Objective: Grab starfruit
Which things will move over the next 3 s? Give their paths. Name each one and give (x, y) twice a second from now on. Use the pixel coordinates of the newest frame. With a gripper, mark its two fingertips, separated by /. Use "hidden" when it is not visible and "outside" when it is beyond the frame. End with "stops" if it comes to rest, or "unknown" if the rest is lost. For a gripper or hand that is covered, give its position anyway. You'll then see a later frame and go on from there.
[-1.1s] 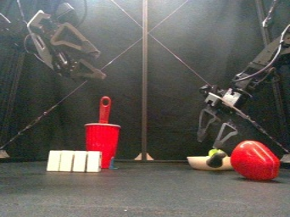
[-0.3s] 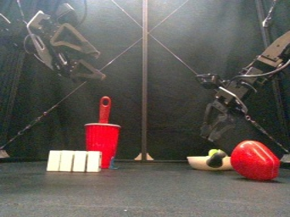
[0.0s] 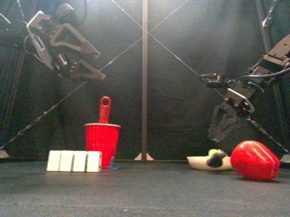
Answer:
green starfruit: (216, 158) (216, 158) (216, 158) (215, 158) (214, 158) (211, 157) (208, 149)
robot's right gripper: (209, 132)/(214, 136) (216, 143)/(222, 145) (213, 151)/(220, 151) (213, 156)/(221, 155) (213, 156)/(220, 155) (211, 155)/(218, 154) (202, 138)/(209, 140)

